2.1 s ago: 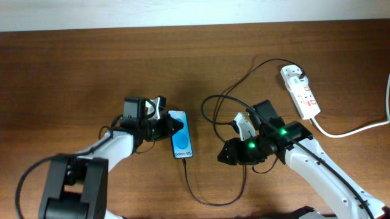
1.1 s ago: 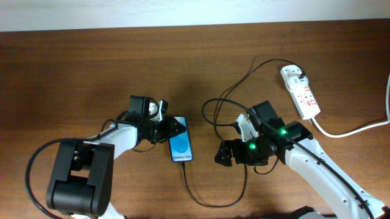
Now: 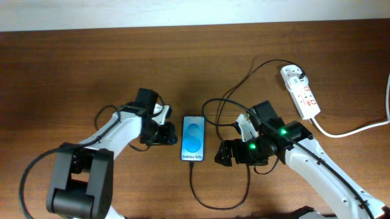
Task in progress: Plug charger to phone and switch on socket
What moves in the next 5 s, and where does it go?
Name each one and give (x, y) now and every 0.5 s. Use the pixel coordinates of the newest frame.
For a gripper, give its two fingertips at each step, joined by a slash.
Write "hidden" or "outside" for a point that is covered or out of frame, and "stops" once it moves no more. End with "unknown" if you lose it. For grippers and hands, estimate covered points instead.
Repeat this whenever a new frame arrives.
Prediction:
robot's left gripper: (169, 139)/(181, 139) (123, 133)/(149, 135) (88, 173)/(126, 171) (88, 176)/(126, 173) (88, 176)/(126, 173) (88, 176)/(126, 173) (88, 176)/(126, 173) (88, 176)/(126, 173) (88, 176)/(126, 173) (86, 164)/(124, 161) (104, 145)/(138, 149)
robot's right gripper: (216, 160)/(241, 160) (216, 160)/(241, 160) (218, 158)/(242, 156) (265, 147)/(294, 138) (281, 128)/(314, 122) (283, 127)/(312, 130) (281, 129)/(310, 132) (283, 129)/(313, 133) stops

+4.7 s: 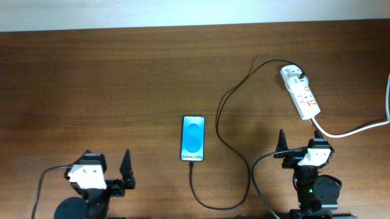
robot's left gripper: (90, 152)/(127, 152) (104, 143)/(139, 147) (110, 145)/(144, 151) (113, 147)/(145, 152) (112, 144)/(145, 150) (111, 140)/(143, 144) stops
robot's right gripper: (283, 131)/(316, 131) (283, 131)/(316, 131) (284, 129)/(317, 130) (286, 114)/(317, 111) (274, 91)/(295, 96) (318, 73)/(318, 74) (312, 91)/(312, 91) (310, 89)/(310, 89) (304, 89)/(304, 89) (309, 84)/(309, 84) (310, 83)/(310, 83)

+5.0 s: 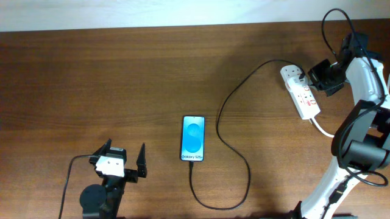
robot's right gripper: (310, 83)/(310, 83) (306, 89)/(306, 89) (321, 79)/(321, 79) (312, 83)/(312, 83) (308, 85)/(309, 85) (306, 89)/(306, 89) (347, 78)/(348, 78) (350, 142)/(350, 142) (313, 183)/(350, 202) (303, 187)/(341, 203) (305, 160)/(344, 165)

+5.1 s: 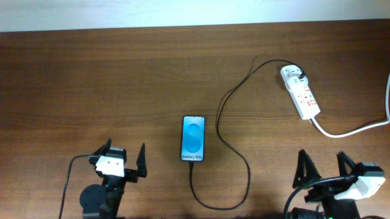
robot's right gripper: (302, 151)/(339, 153) (291, 136)/(327, 129) (284, 132)/(317, 124) (290, 125)/(323, 121) (292, 123)/(322, 122) (285, 128)/(311, 131) (283, 129)/(311, 132) (283, 130)/(312, 131) (285, 130)/(315, 132) stops

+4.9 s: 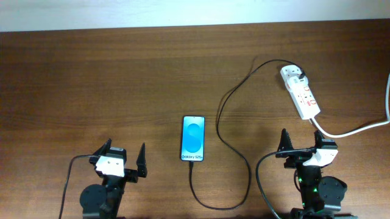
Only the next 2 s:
robot's left gripper: (111, 140)/(143, 144) (104, 132)/(138, 136) (107, 135)/(140, 140) stops

